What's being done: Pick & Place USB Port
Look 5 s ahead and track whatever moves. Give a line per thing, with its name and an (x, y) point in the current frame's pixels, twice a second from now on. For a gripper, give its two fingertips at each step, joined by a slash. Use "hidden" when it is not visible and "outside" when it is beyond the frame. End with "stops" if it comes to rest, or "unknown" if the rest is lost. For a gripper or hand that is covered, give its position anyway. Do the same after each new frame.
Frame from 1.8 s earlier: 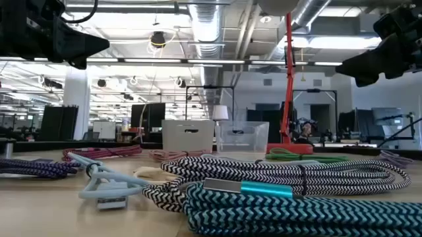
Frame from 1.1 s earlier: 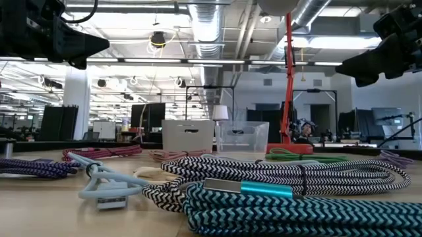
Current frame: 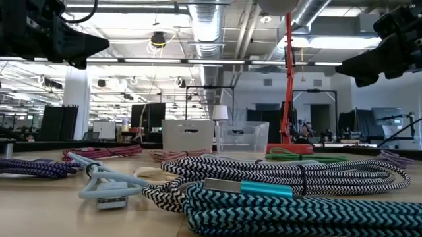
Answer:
robot's left gripper: (108, 44)/(107, 43) (108, 32)/(108, 32) (109, 32)/(108, 31) (116, 51)/(116, 50) (119, 44)/(118, 42) (119, 45)/(119, 43) (119, 48)/(119, 46) (119, 48)/(119, 47) (119, 48)/(119, 47) (120, 49)/(120, 48) (120, 52)/(120, 50)
robot's right gripper: (341, 67)/(335, 71) (340, 63)/(334, 67) (336, 48)/(331, 54) (335, 58)/(333, 61) (332, 85)/(328, 88) (313, 104)/(315, 110) (294, 112)/(300, 121) (285, 111)/(287, 119) (277, 123)/(280, 127) (274, 144)/(279, 140) (287, 158)/(293, 151)

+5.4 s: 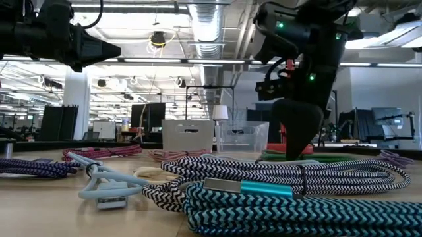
green cable bundle: (307, 157) (301, 143) (274, 105) (250, 83) (243, 99) (240, 125) (241, 139) (241, 147) stops
robot's right gripper: (288, 163)/(292, 159) (291, 158)/(291, 158) (254, 86)/(254, 86) (244, 80)/(244, 80) (238, 93)/(238, 93) (238, 123)/(238, 123) (233, 129)/(235, 129) (229, 111)/(233, 112) (234, 79)/(236, 81) (227, 63)/(226, 66) (203, 84)/(202, 87)

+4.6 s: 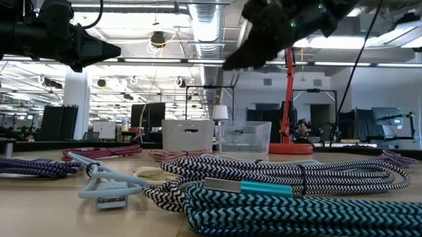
light pink cable bundle: (179, 155) (179, 155) (179, 155) (179, 155) (180, 155) (176, 153) (164, 150) (184, 134) (211, 115) (235, 102) (243, 113)
robot's right gripper: (223, 65)/(222, 68) (202, 95)/(201, 96) (192, 127)/(190, 124) (193, 141)/(193, 135) (196, 149)/(196, 143) (195, 158)/(195, 153) (195, 157)/(195, 156) (196, 138)/(196, 138) (222, 99)/(222, 99) (258, 100)/(258, 100) (261, 108)/(261, 108)

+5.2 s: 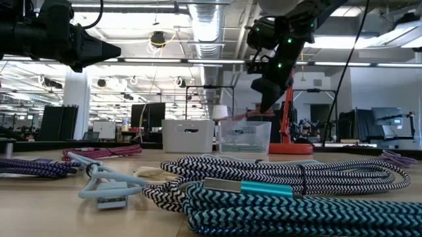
light pink cable bundle: (246, 117) (244, 131) stops
magenta braided cable bundle: (102, 153) (102, 153) (102, 153) (102, 153) (102, 153) (102, 153) (102, 153) (102, 153) (102, 153) (105, 153) (112, 152)
robot's left gripper: (120, 53)/(120, 51) (121, 53)/(121, 52) (121, 53)/(121, 52) (120, 69)/(120, 67) (125, 74)/(125, 72) (122, 83)/(122, 81) (121, 85)/(123, 82) (117, 120)/(122, 115) (113, 143)/(119, 139) (117, 151)/(123, 147) (127, 157)/(134, 152)
robot's right gripper: (261, 113)/(261, 113) (259, 125)/(259, 125) (253, 111)/(256, 108) (249, 63)/(253, 63) (259, 41)/(262, 43) (286, 27)/(286, 31) (324, 26)/(320, 32) (341, 30)/(335, 38) (348, 25)/(340, 33) stops

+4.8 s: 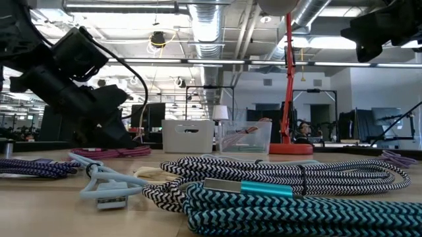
magenta braided cable bundle: (110, 153) (116, 152) (143, 118) (170, 85) (172, 98) (181, 117) hidden hidden hidden hidden hidden
robot's left gripper: (124, 154)/(131, 150) (131, 158)/(134, 156) (153, 136)/(153, 136) (186, 74)/(186, 74) (177, 83)/(177, 83) (195, 106)/(195, 105) (194, 122)/(194, 122) (193, 113)/(196, 111) (201, 57)/(202, 56) (177, 44)/(177, 42) (170, 57)/(170, 56)
robot's right gripper: (349, 25)/(341, 33) (349, 24)/(341, 32) (346, 26)/(339, 34) (346, 27)/(339, 34) (343, 31)/(337, 38) (343, 31)/(337, 38) (343, 31)/(337, 38) (343, 31)/(337, 38) (346, 51)/(341, 57) (344, 57)/(344, 64) (362, 66)/(361, 69)

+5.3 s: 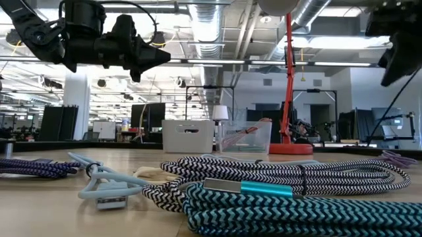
light purple cable bundle: (396, 159) (396, 159) (396, 159) (396, 159) (395, 161) (370, 138) (329, 99) (283, 86) (261, 84) (248, 100) (241, 110)
robot's left gripper: (170, 58)/(170, 56) (170, 58)/(170, 56) (170, 58)/(170, 56) (170, 58)/(170, 56) (170, 58)/(170, 56) (169, 60)/(169, 59) (166, 67)/(166, 66) (166, 67)/(166, 65) (166, 66)/(166, 65) (160, 66)/(159, 64) (137, 66)/(136, 65)
robot's right gripper: (385, 84)/(383, 86) (401, 110)/(395, 111) (419, 132)/(396, 129) (408, 154)/(385, 147) (396, 168)/(379, 161) (386, 163)/(385, 162) (318, 89)/(317, 89) (264, 65)/(264, 65) (248, 61)/(248, 61) (236, 86)/(236, 86) (236, 94)/(236, 94)

